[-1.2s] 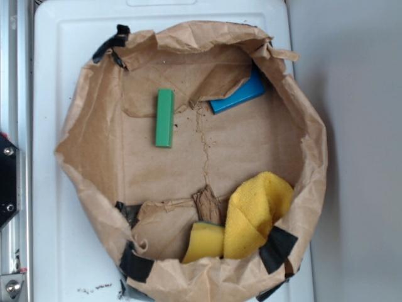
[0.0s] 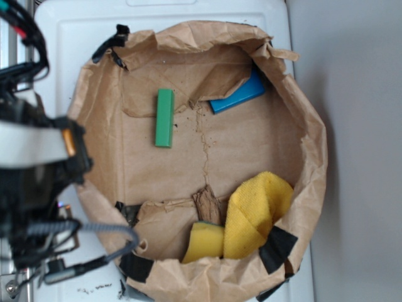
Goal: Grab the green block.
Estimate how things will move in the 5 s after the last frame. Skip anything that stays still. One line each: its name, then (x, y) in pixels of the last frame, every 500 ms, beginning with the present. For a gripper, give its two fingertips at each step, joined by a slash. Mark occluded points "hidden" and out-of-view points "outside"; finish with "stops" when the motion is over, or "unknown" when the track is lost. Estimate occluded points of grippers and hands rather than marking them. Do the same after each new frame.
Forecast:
black robot gripper: (41, 217)/(69, 204) (112, 179)/(143, 164) (163, 150)/(194, 134) (223, 145)/(250, 126) (233, 146)/(261, 127) (218, 143)/(245, 123) (146, 127)/(172, 107) (146, 126)/(172, 106) (148, 130)/(174, 110) (159, 138)/(183, 117) (173, 142)/(196, 121)

